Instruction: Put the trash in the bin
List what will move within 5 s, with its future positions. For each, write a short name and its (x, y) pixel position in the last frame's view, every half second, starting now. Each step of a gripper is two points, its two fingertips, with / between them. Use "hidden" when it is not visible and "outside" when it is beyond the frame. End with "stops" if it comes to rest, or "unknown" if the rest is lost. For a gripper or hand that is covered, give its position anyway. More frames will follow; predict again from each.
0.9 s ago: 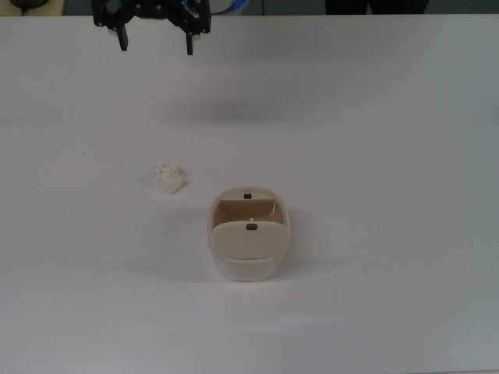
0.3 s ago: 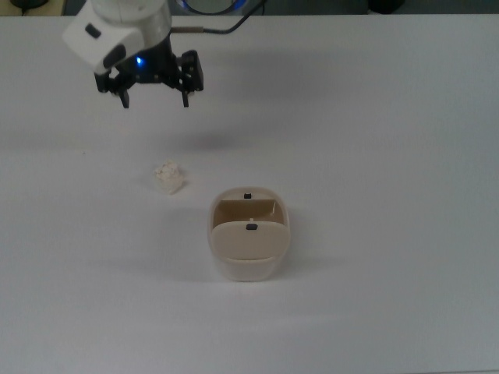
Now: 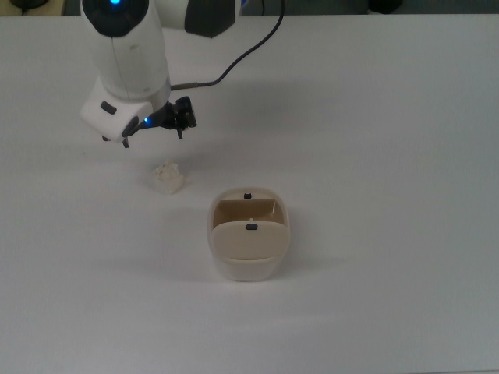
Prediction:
crumpled white paper ball: (169, 178) (169, 178) (168, 179) (194, 177) (224, 184) hidden hidden hidden hidden hidden hidden
black two-finger gripper: (126, 147)/(181, 139) (140, 176)/(187, 168) (155, 178)/(178, 174) (179, 180)/(204, 169) (206, 192)/(238, 177) (205, 197)/(258, 184) (191, 171)/(250, 160) (185, 162)/(244, 152) (175, 161)/(235, 151) stops

